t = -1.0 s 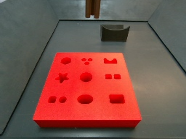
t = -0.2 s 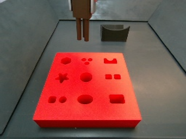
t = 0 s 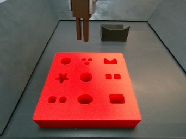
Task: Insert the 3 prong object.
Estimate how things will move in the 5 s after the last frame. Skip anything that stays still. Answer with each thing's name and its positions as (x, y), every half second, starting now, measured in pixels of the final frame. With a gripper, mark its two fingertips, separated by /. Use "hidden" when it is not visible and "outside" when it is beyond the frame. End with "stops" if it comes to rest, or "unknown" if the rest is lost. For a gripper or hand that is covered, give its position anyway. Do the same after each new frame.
brown three-prong peg: (82, 16) (82, 17) (88, 18) (96, 19) (99, 19) (95, 28) (96, 29) (96, 31) (96, 36) (96, 41) (93, 41)
gripper: (89, 12)/(75, 10) (87, 13)/(77, 9) (88, 18)/(82, 12) (95, 17)/(92, 12) (95, 18)/(96, 12) (90, 28)/(95, 22) (90, 29)/(98, 24) (88, 29)/(100, 25) (87, 29)/(101, 27) (87, 31)/(102, 31) (92, 37)/(105, 37)

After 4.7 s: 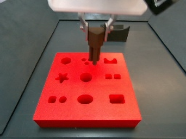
brown three-prong peg: (96, 44) (91, 39) (89, 37) (90, 39) (89, 41) (89, 43) (88, 44) (86, 45) (87, 53) (88, 59) (89, 59)
gripper: (89, 39)/(102, 39) (89, 31)/(103, 32) (82, 33)/(96, 34) (84, 34)/(97, 35) (83, 36)/(96, 37) (82, 40)/(95, 41) (82, 40)/(95, 41) (79, 41)/(92, 42) (81, 50)/(93, 50) (82, 55)/(94, 55) (82, 56)/(94, 56)

